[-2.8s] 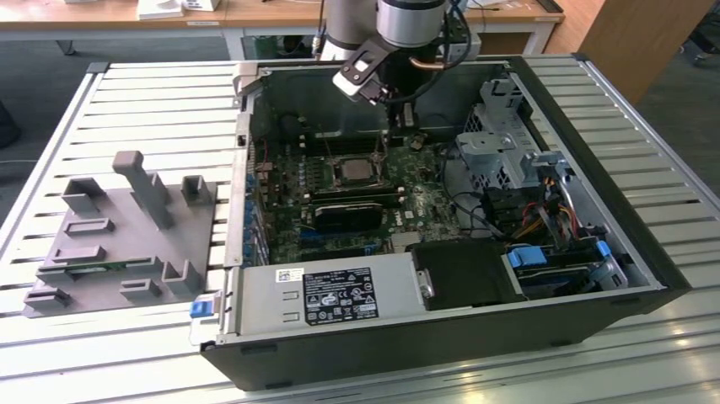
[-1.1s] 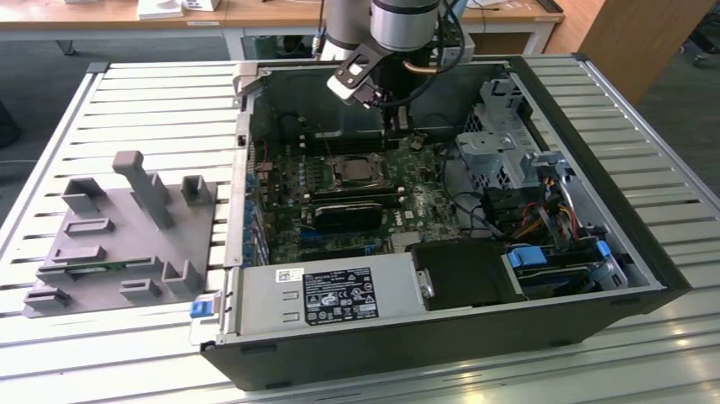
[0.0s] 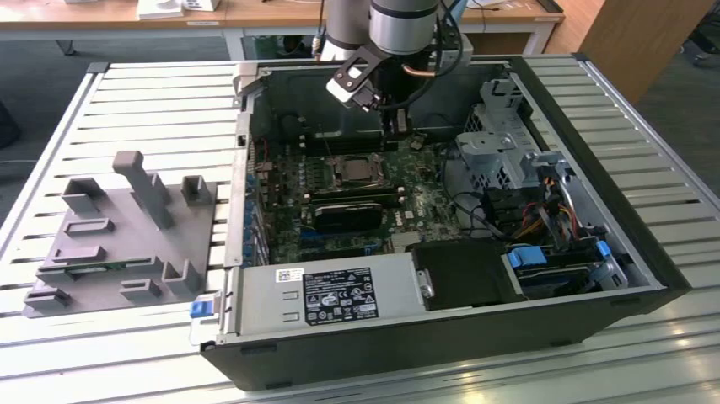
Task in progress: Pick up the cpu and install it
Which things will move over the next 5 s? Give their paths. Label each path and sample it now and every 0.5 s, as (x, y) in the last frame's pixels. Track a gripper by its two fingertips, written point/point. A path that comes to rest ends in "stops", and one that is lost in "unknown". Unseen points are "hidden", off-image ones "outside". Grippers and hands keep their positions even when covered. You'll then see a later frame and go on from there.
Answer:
metal CPU socket lever: (379, 157) (379, 157) (379, 157) (379, 157) (377, 158) (375, 159) (372, 162) (368, 167) (364, 171) stops
gripper: (390, 157)/(390, 157) (390, 158)/(390, 158) (390, 159)/(389, 158) (389, 159)/(389, 159) (387, 160)/(387, 160) (380, 162)/(380, 161) (374, 166)/(373, 165) (361, 172)/(361, 172) (355, 174)/(355, 174) (351, 176)/(351, 175) (348, 177)/(348, 177)

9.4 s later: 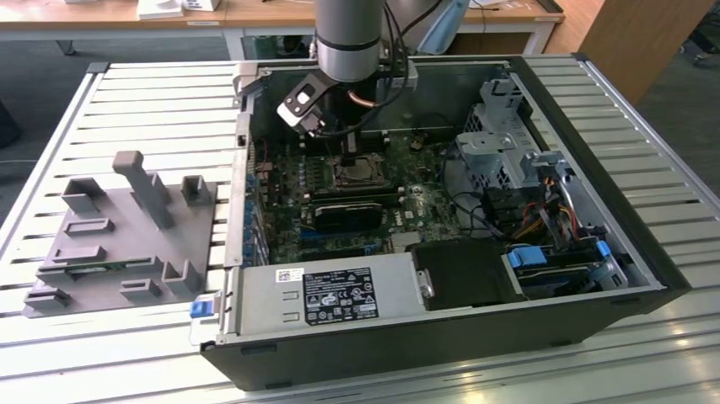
gripper: (348, 172)/(348, 172) (353, 172)/(353, 172) (357, 172)/(357, 171) (358, 172)/(358, 171) (358, 171)/(358, 171) (359, 166)/(359, 166) (359, 156)/(359, 156) (360, 146)/(360, 146) stops

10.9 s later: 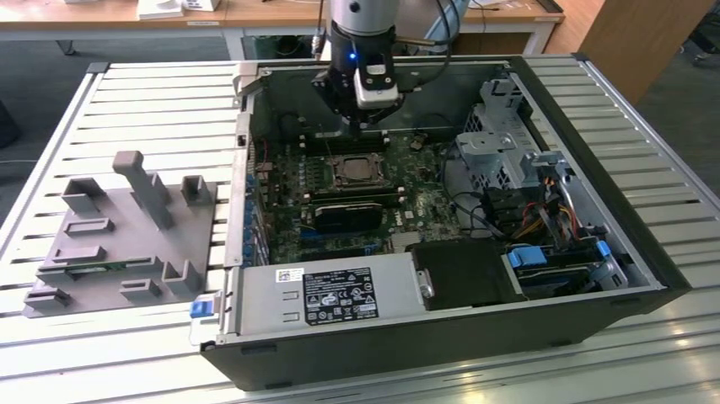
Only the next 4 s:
gripper: (356, 145)/(356, 145) (356, 146)/(355, 145) (356, 146)/(355, 146) (355, 146)/(355, 146) (355, 146)/(355, 146) (355, 146)/(355, 146) (351, 147)/(351, 147) (345, 148)/(344, 148) (342, 149)/(341, 149)

